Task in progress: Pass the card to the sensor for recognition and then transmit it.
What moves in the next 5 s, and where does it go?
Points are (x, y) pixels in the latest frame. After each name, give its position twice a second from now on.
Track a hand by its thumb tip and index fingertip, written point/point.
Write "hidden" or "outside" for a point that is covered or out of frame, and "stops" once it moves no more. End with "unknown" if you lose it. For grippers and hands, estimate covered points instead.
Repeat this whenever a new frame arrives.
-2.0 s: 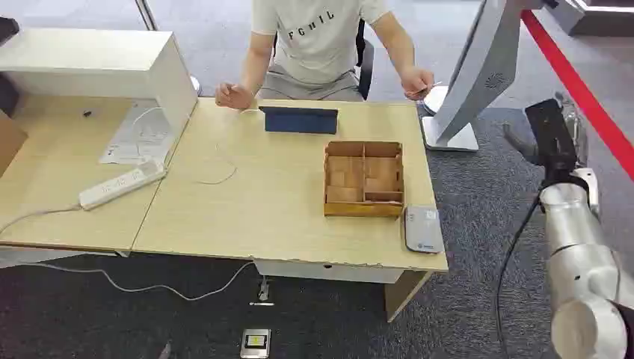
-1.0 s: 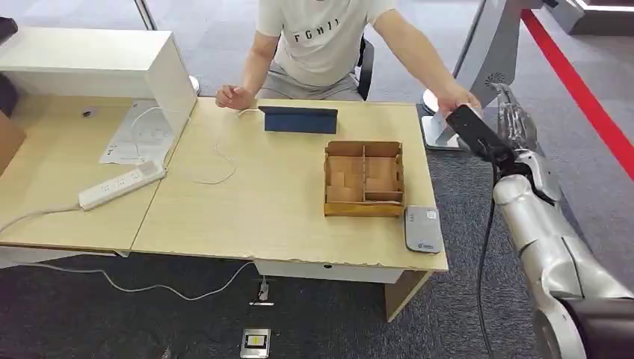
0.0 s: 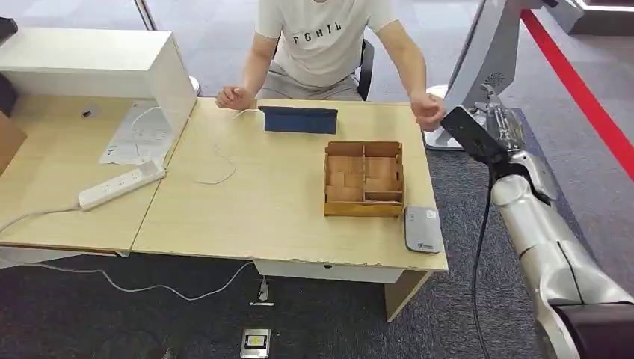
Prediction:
white ID card: (478, 117) (476, 144) (473, 170) (466, 195) (451, 216) (438, 224) (436, 224) (441, 223) (447, 226) (455, 232) (442, 172)
right robot hand: (473, 117)/(477, 106) (470, 144)/(475, 133) (468, 170)/(473, 160) (460, 195)/(466, 183) (445, 216)/(449, 203) (431, 224)/(434, 211) (429, 224)/(432, 211) (434, 224)/(437, 211) (440, 227)/(444, 215) (447, 233)/(452, 222) (432, 176)/(435, 164)
left robot hand: (173, 358)/(168, 349) (171, 358)/(166, 349) (169, 358)/(163, 349) (167, 358)/(161, 349) (166, 358)/(160, 349) (165, 358)/(160, 349) (164, 358)/(157, 348) (161, 358)/(154, 345) (156, 358)/(148, 342) (149, 358)/(141, 338) (152, 358)/(145, 331)
human hand on the right: (432, 105)/(439, 115) (408, 111)/(415, 120) (384, 117)/(391, 126) (370, 120)/(376, 129) stops

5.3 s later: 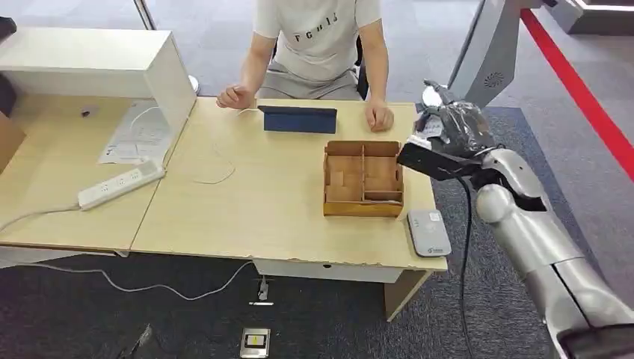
white ID card: (431, 127) (418, 122) (406, 117) (393, 112) hidden hidden hidden (358, 115) (358, 116) (358, 116) hidden
right robot hand: (420, 132)/(421, 119) (410, 128)/(409, 114) (400, 124)/(398, 110) (390, 120)/(386, 105) (445, 112)/(444, 87) (499, 104)/(502, 69) (553, 106)/(555, 67) (495, 172)/(498, 124) (405, 213)/(418, 157) (369, 227)/(386, 169) (365, 225)/(382, 179)
left robot hand: (156, 357)/(149, 326) (159, 357)/(153, 326) (163, 357)/(158, 326) (167, 357)/(162, 325) (161, 358)/(156, 332) (155, 358)/(149, 338) (149, 358)/(142, 343) (147, 358)/(140, 339) (152, 358)/(145, 332) (157, 358)/(151, 329) (157, 358)/(151, 335)
human hand on the left: (236, 90)/(231, 94) (235, 90)/(230, 94) (235, 90)/(229, 94) (235, 90)/(229, 94) (234, 91)/(228, 95) (233, 91)/(227, 95) (232, 92)/(227, 96) (233, 94)/(228, 100) (230, 96)/(226, 103) (225, 97)/(223, 105) (224, 97)/(223, 105)
human hand on the right: (369, 119)/(375, 128) (370, 112)/(378, 119) (372, 104)/(381, 111) (373, 97)/(384, 102) (363, 104)/(373, 112) (352, 110)/(362, 122) (344, 115)/(353, 130) (347, 115)/(354, 127) (363, 109)/(369, 123) (362, 107)/(367, 120) (351, 110)/(356, 124)

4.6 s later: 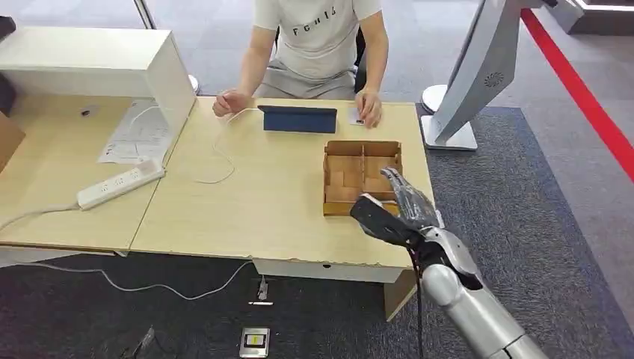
wooden organizer box: (364, 178) (364, 178) (364, 178) (364, 178) (364, 178) (364, 178) (363, 180) (362, 187) (361, 192) stops
tan card: (381, 202) (381, 202) (381, 202) (381, 202) (381, 202) (381, 202) (381, 203) (381, 208) (380, 213) (375, 211) (369, 174)
right robot hand: (365, 229)/(382, 171) (365, 224)/(381, 181) (369, 220)/(386, 176) (366, 218)/(383, 174) (367, 218)/(383, 175) (371, 218)/(385, 178) (372, 216)/(384, 182) (377, 213)/(379, 202) (376, 218)/(376, 207) (372, 216)/(374, 206) (371, 180)/(368, 168)
left robot hand: (157, 358)/(152, 328) (157, 358)/(151, 337) (157, 358)/(151, 342) (158, 358)/(152, 343) (158, 358)/(153, 344) (158, 358)/(153, 342) (160, 358)/(156, 337) stops
human hand on the right: (359, 107)/(363, 119) (349, 111)/(355, 125) (350, 98)/(351, 108) (356, 103)/(359, 114) (356, 102)/(360, 116) (346, 97)/(354, 115) (353, 101)/(356, 112) (349, 99)/(357, 113) (353, 108)/(358, 117) stops

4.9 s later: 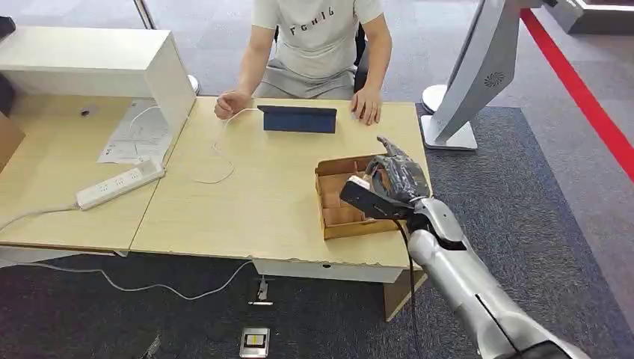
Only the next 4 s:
tan card: (369, 176) (368, 170) (365, 157) (354, 88) (359, 85) (366, 80) (373, 108) (378, 116) (379, 116)
right robot hand: (371, 181)/(369, 170) (369, 176)/(367, 164) (369, 161)/(363, 150) (357, 100)/(353, 87) (359, 104)/(363, 71) (367, 120)/(372, 71) (454, 142)/(480, 103) (549, 259)/(586, 241) outside
left robot hand: (162, 358)/(157, 337) (164, 358)/(160, 339) (164, 358)/(160, 339) (171, 358)/(167, 333) (176, 352)/(172, 322) (178, 349)/(174, 317) (175, 353)/(170, 322) (193, 356)/(189, 326) (182, 358)/(177, 333)
human hand on the right: (352, 108)/(358, 117) (351, 88)/(359, 96) (355, 115)/(365, 131) (339, 84)/(349, 93) (352, 80)/(359, 90) (367, 69)/(363, 89) (369, 98)/(372, 114) (369, 107)/(377, 119) (363, 108)/(374, 117)

